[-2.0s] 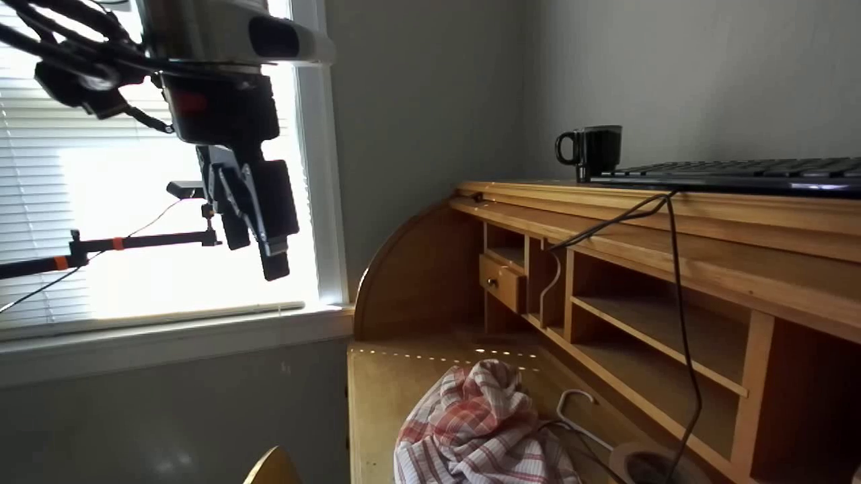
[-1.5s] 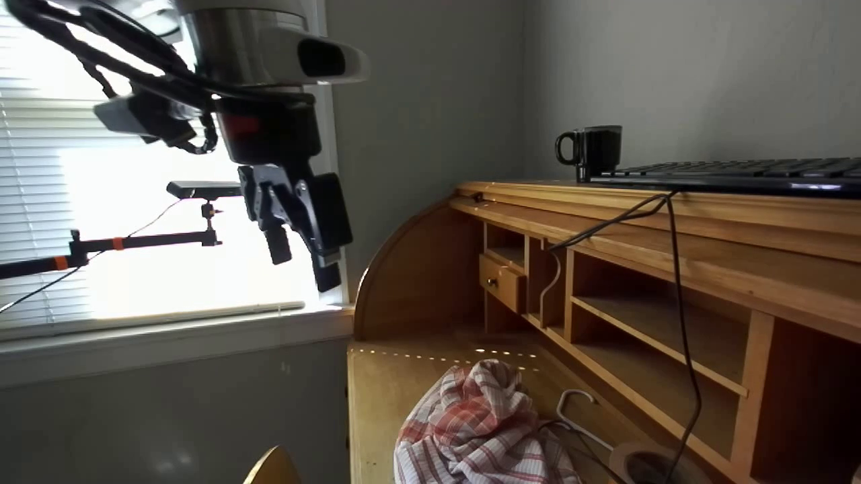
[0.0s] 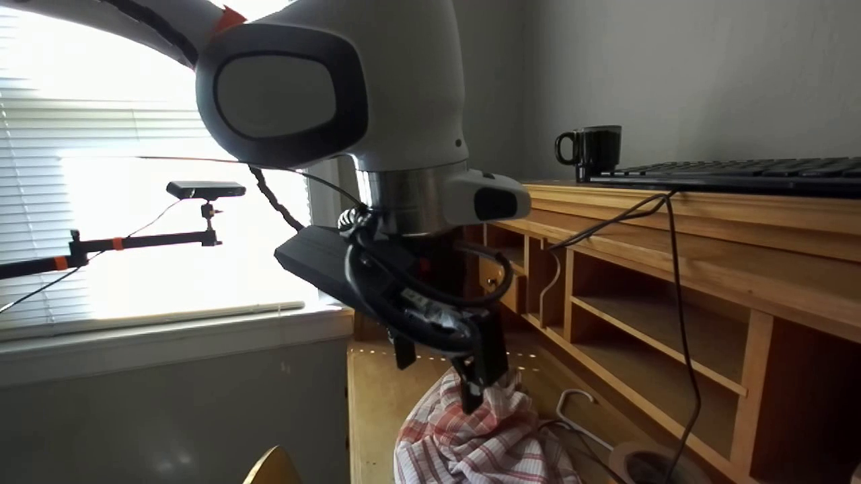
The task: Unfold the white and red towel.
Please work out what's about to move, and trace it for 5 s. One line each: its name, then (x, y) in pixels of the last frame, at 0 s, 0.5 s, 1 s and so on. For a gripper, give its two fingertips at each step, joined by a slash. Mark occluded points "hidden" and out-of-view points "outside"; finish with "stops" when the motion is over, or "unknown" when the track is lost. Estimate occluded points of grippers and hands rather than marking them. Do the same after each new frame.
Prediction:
gripper: (472, 409)/(409, 370) outside/(437, 455) outside/(471, 478) outside outside outside outside outside outside outside outside

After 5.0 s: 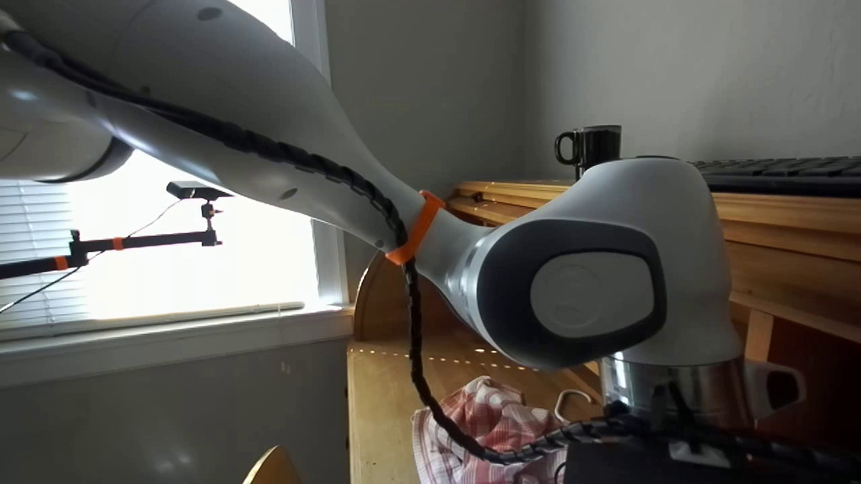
white and red plaid towel: (491, 445) (497, 468) stops
gripper: outside outside outside outside outside/(441, 481) (450, 444)/(395, 424) (460, 415)/(404, 423) (474, 419)/(418, 449) (449, 419)/(399, 453) (457, 425)/(405, 457) (458, 436)/(404, 464)

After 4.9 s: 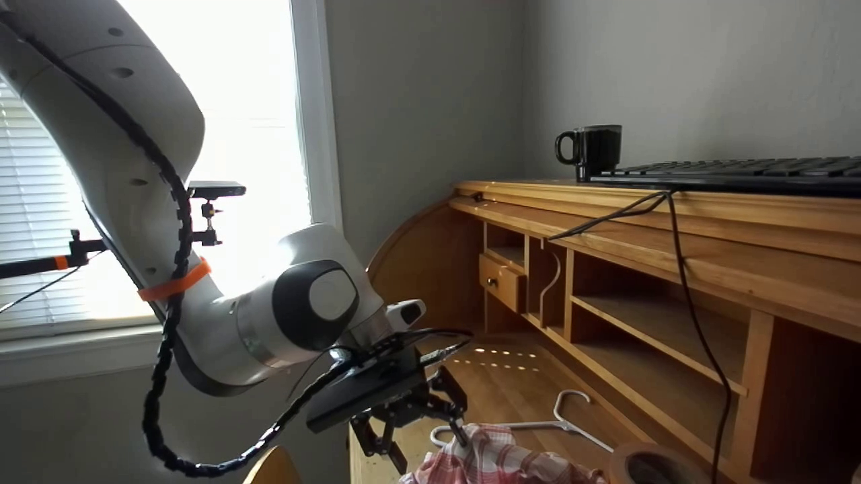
white and red plaid towel: (498, 473) (498, 473) (498, 473) (498, 473) (498, 473) (491, 469) (474, 454) (461, 437) (454, 423) (455, 420) (452, 427)
gripper: (461, 440)/(406, 467) (450, 418)/(399, 450) (443, 427)/(411, 448) (448, 432)/(416, 455) (446, 450)/(422, 467) (435, 460)/(432, 462) (415, 392)/(413, 394) (396, 329)/(394, 331) (402, 281)/(400, 282) (430, 268)/(429, 269) (417, 295)/(415, 296)

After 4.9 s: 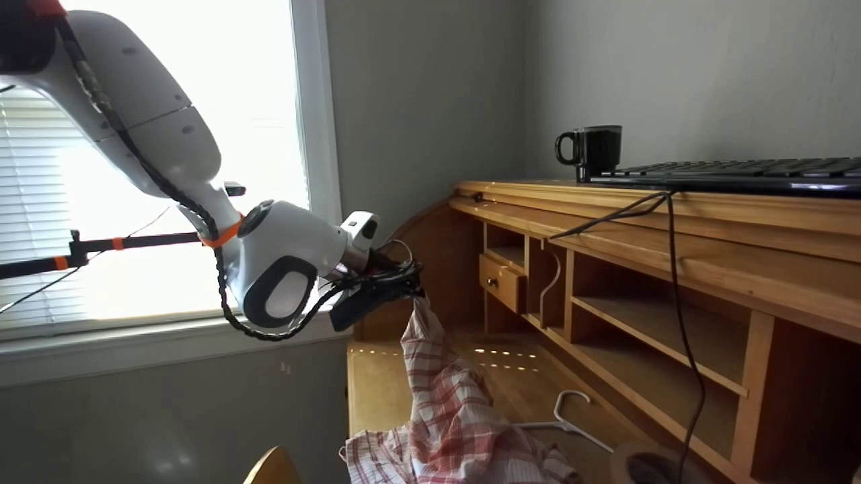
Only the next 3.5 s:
gripper: (421, 293)/(420, 294) (408, 291)/(406, 292) (419, 273)/(418, 274) (428, 277)/(421, 284) (423, 288)/(403, 311) (393, 311)/(359, 336) (359, 340)/(319, 354) unknown

